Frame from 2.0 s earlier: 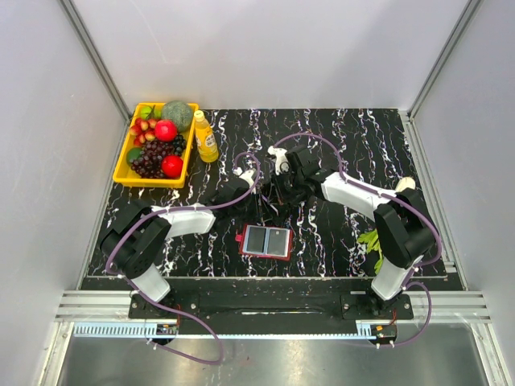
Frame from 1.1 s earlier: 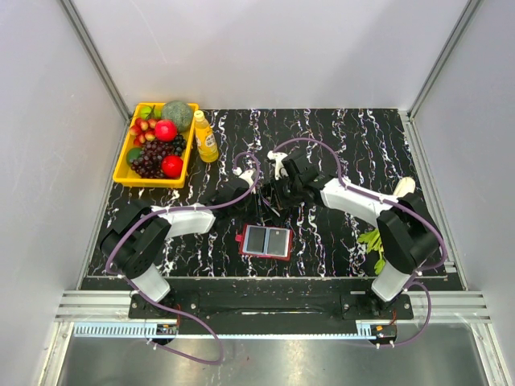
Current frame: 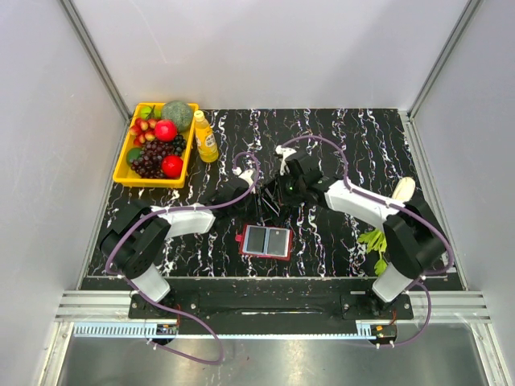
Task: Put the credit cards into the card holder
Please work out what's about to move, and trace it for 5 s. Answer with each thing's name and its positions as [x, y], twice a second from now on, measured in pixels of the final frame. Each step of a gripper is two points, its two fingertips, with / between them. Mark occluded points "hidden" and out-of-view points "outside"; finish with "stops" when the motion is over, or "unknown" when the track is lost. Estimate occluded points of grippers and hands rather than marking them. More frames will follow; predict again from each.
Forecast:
black credit card: [278, 194] [276, 196] [276, 196] [280, 192] [286, 188] [300, 184] [306, 221] [309, 233] [306, 234] [302, 239] [298, 233]
left gripper: [263, 219]/[262, 203] [262, 219]/[261, 203] [262, 219]/[261, 203] [262, 219]/[261, 203] [260, 218]/[259, 202] [253, 216]/[258, 205] [250, 228]/[257, 217] [250, 233]/[258, 224] stops
right gripper: [280, 195]/[282, 191] [277, 197]/[280, 194] [278, 197]/[280, 194] [282, 194]/[283, 190] [287, 190]/[289, 186] [300, 186]/[302, 182] [309, 220]/[311, 217] [311, 234]/[313, 230] [309, 235]/[310, 231] [305, 237]/[306, 233] [300, 234]/[301, 230]

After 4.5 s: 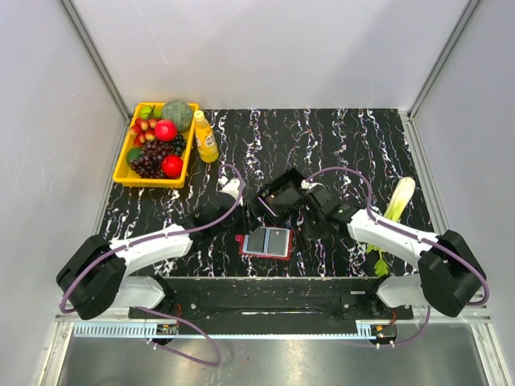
black credit card: [303, 240] [298, 234] [295, 232] [293, 233] [292, 236] [291, 238] stops
left gripper: [251, 233]/[259, 224] [251, 233]/[259, 224] [251, 233]/[259, 224] [251, 235]/[258, 226] [250, 238]/[257, 230] [249, 241]/[256, 234] stops
right gripper: [305, 237]/[307, 233] [300, 234]/[301, 230] [297, 233]/[298, 229] [296, 234]/[296, 230] [295, 237]/[295, 233] [294, 239]/[293, 235] stops

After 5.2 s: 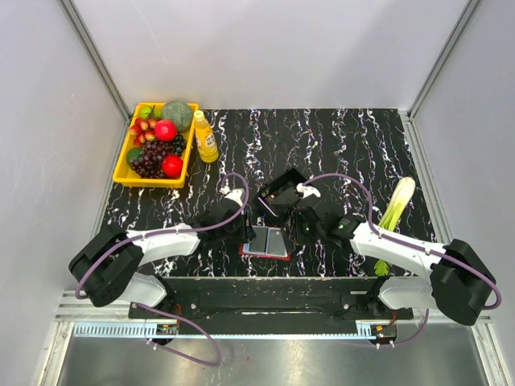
red card holder: [266, 242] [271, 244] [278, 247] stops
black credit card: [287, 240] [289, 236] [306, 223] [312, 219] [308, 225] [298, 233] [288, 240] [287, 243] stops
left gripper: [249, 242]/[256, 235] [257, 241]/[265, 235] [268, 240]/[279, 233] [281, 244]/[293, 240] [278, 243]/[291, 237] [268, 246]/[278, 240] [257, 249]/[265, 244] stops
right gripper: [291, 240]/[290, 236] [292, 236]/[291, 232] [308, 225]/[309, 221] [314, 222]/[315, 218] [311, 227]/[312, 223] [302, 235]/[302, 231] [293, 243]/[292, 239] [293, 245]/[291, 242] stops

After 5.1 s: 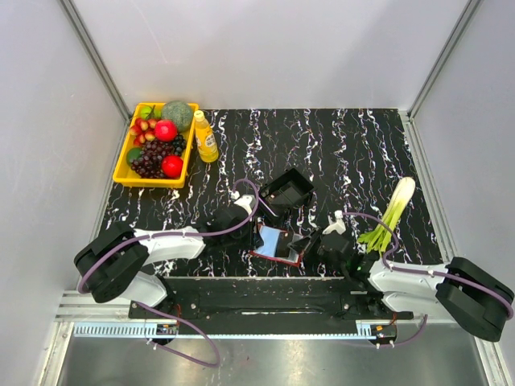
black credit card: [284, 245] [285, 246] [284, 244] [283, 244] [282, 243] [282, 243] [282, 243] [280, 243] [273, 241] [270, 240] [268, 239]
right gripper: [291, 246]/[289, 243] [291, 246]/[289, 243] [289, 245]/[288, 242] [288, 245]/[288, 242] [288, 244]/[287, 241] [288, 245]/[287, 241] [287, 245]/[286, 241] [285, 245]/[284, 242] [279, 243]/[278, 240] stops

